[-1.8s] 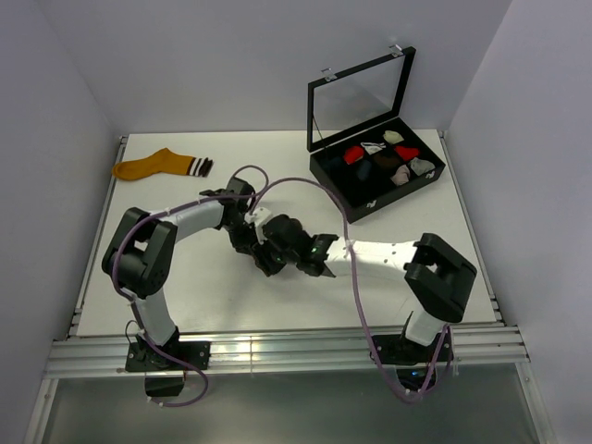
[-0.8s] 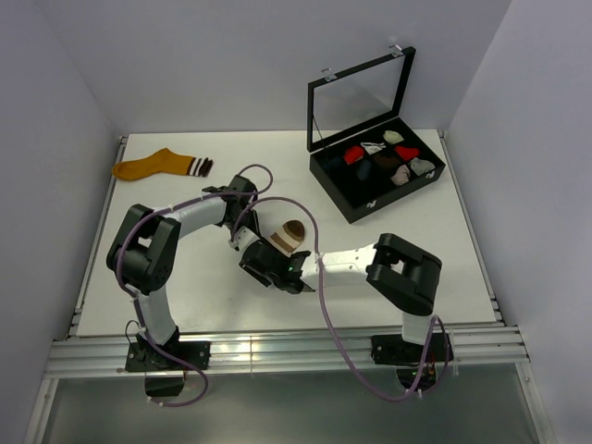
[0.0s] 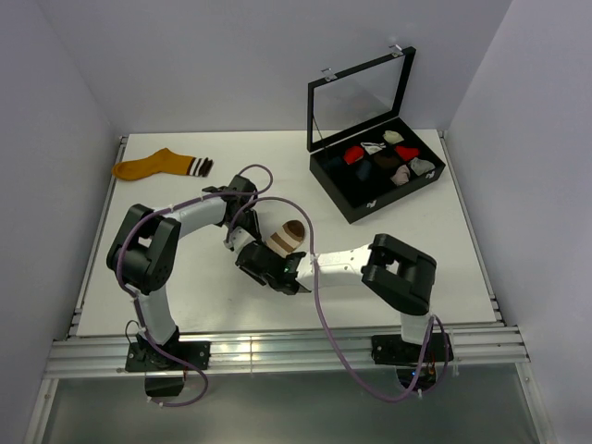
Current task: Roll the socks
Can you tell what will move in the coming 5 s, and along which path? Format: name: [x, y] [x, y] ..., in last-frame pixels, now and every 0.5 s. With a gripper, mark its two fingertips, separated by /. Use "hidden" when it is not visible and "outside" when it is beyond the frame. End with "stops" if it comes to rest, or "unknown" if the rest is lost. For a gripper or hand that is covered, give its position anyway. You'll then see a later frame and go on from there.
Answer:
brown and cream striped sock: [282, 241] [282, 241] [273, 252] [272, 254] [272, 254] hidden [280, 242] [274, 247] [269, 251] [270, 250] hidden
robot's left gripper: [256, 254]/[263, 252] [253, 253]/[265, 249] [238, 238]/[258, 228] [245, 257]/[262, 247] [254, 258]/[263, 254] [256, 254]/[263, 251] [256, 254]/[264, 252] [247, 251]/[266, 244] [238, 248]/[256, 236] [251, 257]/[264, 248] [256, 253]/[266, 248]
robot's right gripper: [257, 268]/[265, 259] [263, 261]/[263, 261] [265, 261]/[265, 261] [267, 263]/[267, 263] [267, 262]/[268, 262] [261, 254]/[273, 245] [261, 269]/[271, 257] [268, 261]/[268, 261] [268, 259]/[269, 259] [270, 260]/[270, 260] [272, 251]/[282, 247]

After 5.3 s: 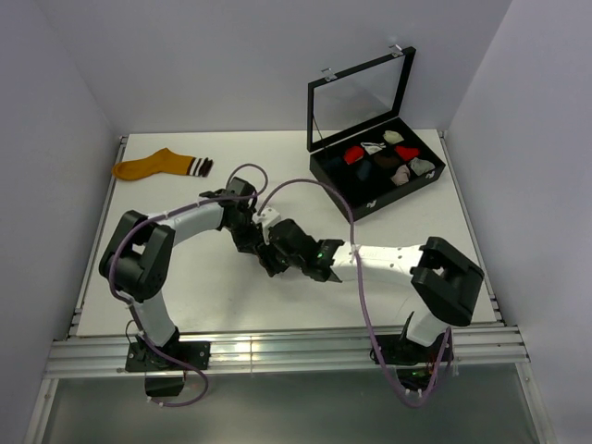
brown and cream striped sock: hidden [278, 242] [274, 247] [266, 256] [262, 256] [262, 255] [261, 257] hidden hidden hidden [265, 255]
robot's left gripper: [257, 253]/[267, 248] [257, 252]/[268, 248] [247, 245]/[265, 237] [234, 249]/[251, 237] [244, 255]/[258, 244] [246, 257]/[254, 252] [247, 257]/[253, 252] [247, 257]/[253, 252] [247, 257]/[253, 252] [251, 252]/[257, 248] [242, 241]/[254, 233]
robot's right gripper: [261, 261]/[274, 250] [265, 268]/[276, 256] [273, 261]/[273, 261] [268, 262]/[269, 261] [263, 266]/[264, 265] [262, 264]/[266, 263] [251, 254]/[262, 244] [257, 266]/[267, 254] [257, 270]/[267, 258] [261, 265]/[266, 260] [263, 267]/[268, 265]

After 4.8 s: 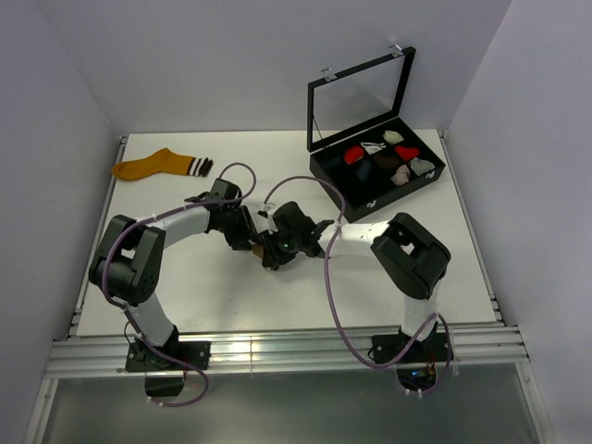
brown and cream striped sock: [265, 254] [265, 257] [265, 258] [269, 257] hidden hidden hidden hidden hidden [277, 252] [310, 217]
robot's left gripper: [253, 248]/[262, 243] [239, 248]/[251, 237] [249, 258]/[258, 250] [256, 254]/[262, 249] [256, 253]/[262, 249] [257, 253]/[263, 249] [257, 253]/[263, 249] [257, 253]/[263, 249] [249, 250]/[262, 242] [217, 219]/[230, 208] [176, 209]/[191, 199]
robot's right gripper: [264, 265]/[269, 262] [262, 267]/[267, 266] [260, 267]/[264, 267] [266, 256]/[278, 252] [256, 263]/[271, 250] [261, 265]/[274, 252] [258, 261]/[272, 247] [264, 263]/[274, 253] [263, 263]/[271, 256] [278, 265]/[287, 260] [319, 195]/[330, 194]

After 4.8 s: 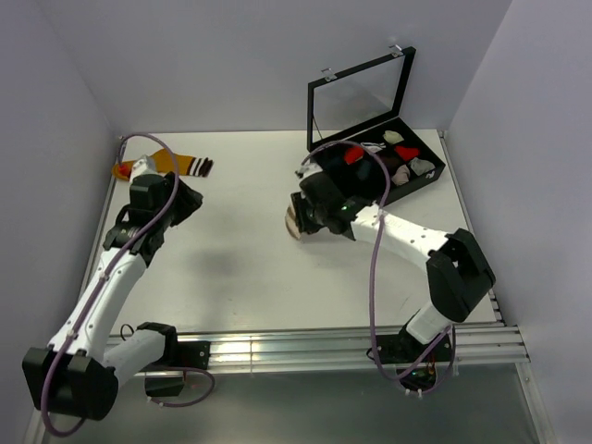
brown and cream striped sock: [295, 223] [342, 205] [389, 187] hidden hidden hidden [262, 253] [264, 253] [265, 253] [267, 254] hidden
robot's left gripper: [186, 206]/[200, 195] [168, 220]/[183, 210] [172, 225]/[190, 215] [201, 228]/[217, 220] [210, 236]/[226, 227] [230, 251]/[242, 242] [239, 254]/[251, 245] [245, 254]/[256, 246] [249, 252]/[259, 245] stops
robot's right gripper: [298, 222]/[309, 219] [377, 172]/[388, 174] [391, 178]/[402, 180] [330, 189]/[342, 186] [292, 235]/[301, 229] [273, 261]/[281, 253] [260, 262]/[268, 256] [257, 260]/[265, 255] [258, 261]/[269, 254] [260, 258]/[276, 250] [254, 262]/[270, 249]

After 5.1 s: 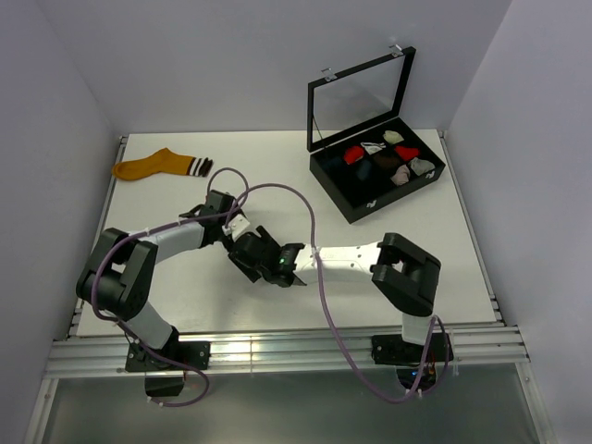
robot's left gripper: [251, 250]/[260, 244] [251, 250]/[261, 243] [251, 250]/[261, 243] [251, 250]/[261, 243] [252, 249]/[262, 243] [242, 245]/[254, 237] [184, 215]/[201, 202] [157, 232]/[178, 219] stops
robot's right gripper: [252, 264]/[267, 249] [258, 266]/[272, 251] [259, 262]/[274, 247] [257, 261]/[270, 246] [262, 259]/[273, 249] [267, 257]/[275, 251] [297, 241]/[306, 236] [354, 188]/[364, 188] [374, 179]/[383, 180] [374, 188]/[384, 190] [375, 188]/[383, 191]

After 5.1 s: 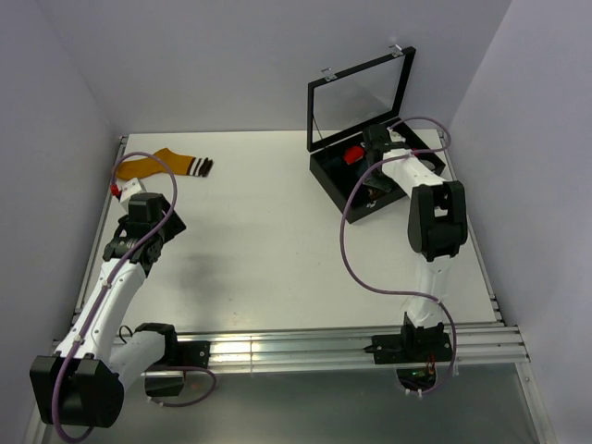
robot's right gripper: [374, 189]/[383, 192] [372, 191]/[380, 194] [371, 190]/[379, 193] [371, 192]/[379, 195] [366, 187]/[382, 193] [367, 186]/[384, 192] [376, 193]/[380, 194] [372, 192]/[379, 195] [383, 183]/[387, 185] [379, 191]/[381, 193] [384, 175]/[387, 177]

